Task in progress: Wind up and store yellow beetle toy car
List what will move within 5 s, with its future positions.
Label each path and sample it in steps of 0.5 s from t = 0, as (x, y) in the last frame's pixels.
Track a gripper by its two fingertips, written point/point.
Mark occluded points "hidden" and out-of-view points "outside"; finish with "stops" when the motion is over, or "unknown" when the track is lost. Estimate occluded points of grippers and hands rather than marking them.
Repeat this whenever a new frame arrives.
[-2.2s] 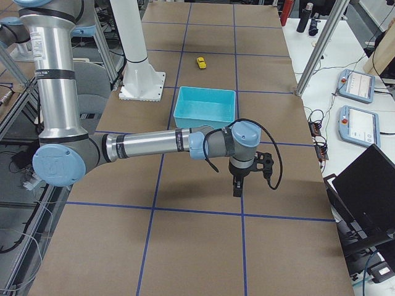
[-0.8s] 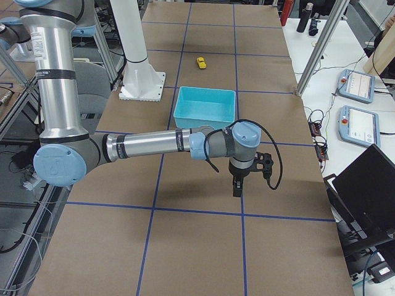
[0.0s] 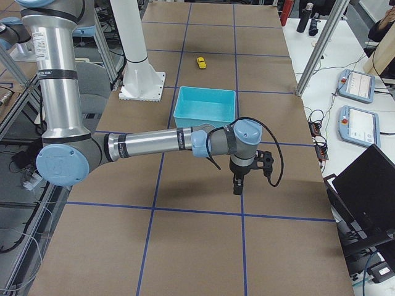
robot's left gripper: outside/(224, 2) (230, 8)/(226, 12) (230, 18)/(224, 23) (226, 30)/(218, 34) (217, 43)/(207, 47) (210, 52)/(199, 56) (209, 57)/(196, 58) (209, 59)/(197, 60) (209, 60)/(197, 62) stops

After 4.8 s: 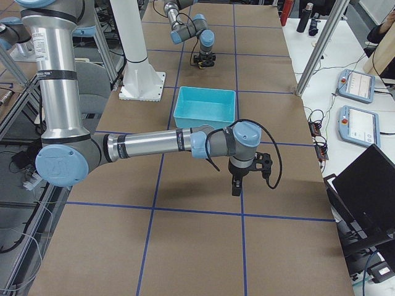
yellow beetle toy car: (201, 63) (201, 63) (201, 63) (201, 63) (204, 61) (214, 55) stops
robot's left gripper: (210, 63)/(198, 65) (210, 63)/(199, 65) (208, 64)/(198, 66) (205, 66)/(198, 66) (208, 63)/(202, 64) (219, 56)/(212, 56) stops

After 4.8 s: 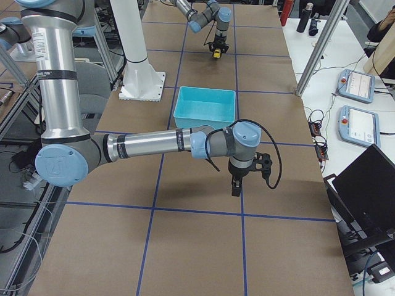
yellow beetle toy car: (217, 53) (216, 53) (216, 54) (216, 53) (216, 52) (216, 50) (216, 49) (216, 48) (216, 47) stops
robot's left gripper: (220, 57)/(213, 56) (220, 57)/(213, 56) (219, 57)/(213, 56) (219, 55)/(213, 55) (219, 54)/(213, 54) (219, 53)/(213, 53) (219, 52)/(213, 51) (219, 51)/(213, 51) (219, 50)/(213, 50) stops

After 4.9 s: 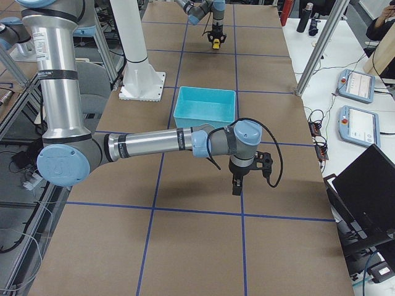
yellow beetle toy car: (216, 44) (216, 43) (215, 42) (215, 41) (213, 51) (211, 61) (204, 85) (202, 89) stops
robot's left gripper: (219, 47)/(213, 47) (218, 46)/(212, 46) (218, 45)/(212, 45) (217, 45)/(211, 44) (218, 44)/(210, 44) (220, 44)/(209, 43) (220, 43)/(209, 43) (221, 42)/(210, 42) (227, 34)/(216, 36) (232, 21)/(225, 26) (231, 9)/(227, 15)
robot's right gripper: (236, 174)/(235, 193) (234, 172)/(234, 192) (234, 172)/(233, 192) (234, 172)/(233, 192) (234, 172)/(233, 192) (233, 172)/(233, 191) (233, 172)/(233, 191) (234, 172)/(234, 191) (238, 165)/(239, 183) (246, 132)/(249, 148) (229, 83)/(238, 96)

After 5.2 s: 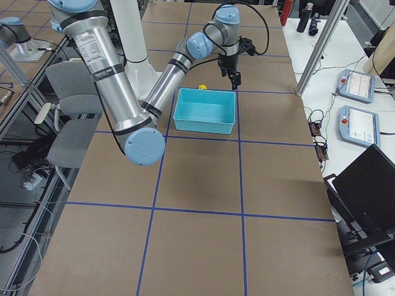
yellow beetle toy car: (202, 89) (202, 89) (202, 89) (202, 89) (202, 89) (202, 89) (202, 89) (202, 89) (203, 89) (203, 88) (206, 78)
robot's left gripper: (230, 5)/(227, 11) outside/(223, 3) stops
robot's right gripper: (219, 72)/(229, 84) (200, 67)/(215, 71) (193, 70)/(209, 71) (192, 73)/(207, 72) (195, 81)/(209, 78) (197, 88)/(211, 85) (198, 90)/(211, 87) (199, 90)/(212, 87) (198, 90)/(211, 87) (201, 90)/(207, 89) (201, 71)/(208, 71)

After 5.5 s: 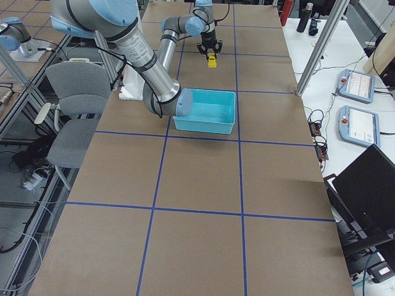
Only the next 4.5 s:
yellow beetle toy car: (212, 60) (212, 76) (212, 92) (210, 101) (207, 109) (206, 114) stops
robot's right gripper: (212, 60)/(219, 60) (212, 79)/(220, 78) (208, 96)/(215, 95) (205, 109)/(213, 108) (203, 112)/(210, 112) (200, 109)/(213, 108) (208, 97)/(223, 98) (233, 101)/(246, 110) (242, 148)/(247, 166) (236, 164)/(237, 183)

